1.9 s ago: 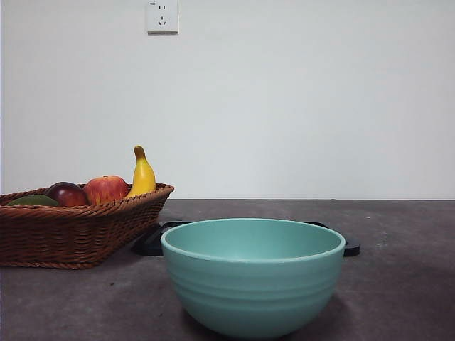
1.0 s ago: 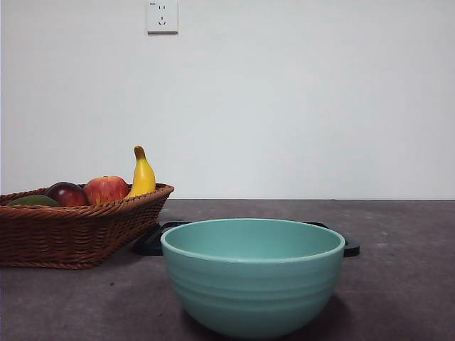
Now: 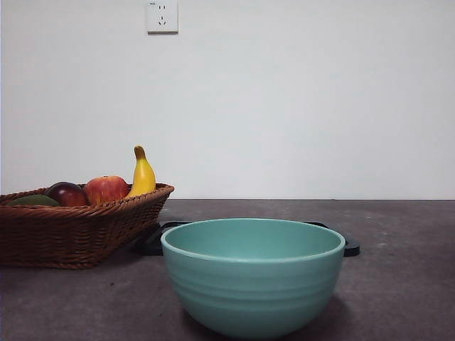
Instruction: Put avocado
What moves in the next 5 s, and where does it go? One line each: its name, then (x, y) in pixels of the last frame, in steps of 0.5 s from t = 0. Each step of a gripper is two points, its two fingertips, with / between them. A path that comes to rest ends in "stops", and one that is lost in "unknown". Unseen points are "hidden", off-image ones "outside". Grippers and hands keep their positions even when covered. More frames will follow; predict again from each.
green avocado: (33, 211) (33, 211) (33, 211) (33, 211) (33, 211) (33, 211) (33, 211) (33, 200) (59, 87) (106, 32) (192, 116)
left gripper: outside outside outside (20, 87)/(0, 101) (55, 159)/(2, 170) (62, 201)/(11, 207) (56, 220)/(17, 219) (54, 208)/(17, 205) (83, 81)/(35, 82) (135, 16)/(75, 36) (225, 105)/(166, 119)
right gripper: outside (448, 14)/(454, 60) (448, 27)/(454, 73) stops

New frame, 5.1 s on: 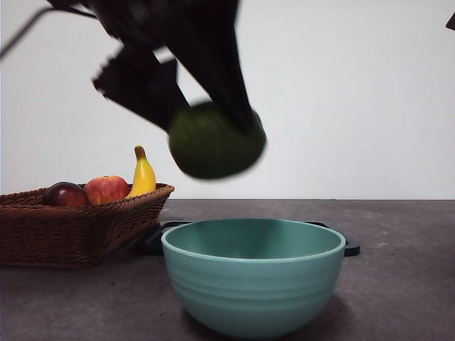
green avocado: (217, 140) (246, 246) (256, 269) (257, 268) (257, 268) (257, 268) (257, 268) (254, 268) (242, 255) (218, 190) (238, 189)
teal bowl: (253, 276) (253, 276) (253, 276) (253, 276) (253, 276) (253, 276) (253, 276) (250, 277) (238, 264) (215, 197) (236, 193)
left gripper: (250, 131)/(192, 143) (279, 256)/(226, 241) (292, 266)/(235, 254) (277, 96)/(225, 117) (117, 0)/(68, 12) (1, 23)/(0, 46) stops
right gripper: (448, 27)/(454, 73) (450, 30)/(454, 76) (450, 30)/(454, 76) (450, 30)/(454, 76) (445, 28)/(454, 76) (372, 41)/(409, 92) (286, 171)/(330, 192) (274, 231)/(302, 232) (275, 230)/(286, 226) (255, 174)/(263, 171) (267, 181)/(273, 179)

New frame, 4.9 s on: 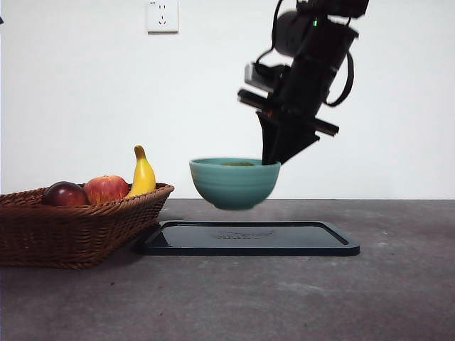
green avocado: (237, 178) (240, 211) stops
teal bowl: (235, 183) (238, 215) stops
left gripper: (2, 23)/(0, 46) (2, 23)/(0, 46) (5, 21)/(0, 45) (10, 19)/(0, 43) (11, 19)/(0, 43) outside outside outside outside outside outside
right gripper: (266, 170)/(272, 169) (266, 195)/(278, 196) (278, 115)/(303, 124) (337, 5)/(359, 25) (415, 3)/(427, 35) outside outside outside outside outside outside

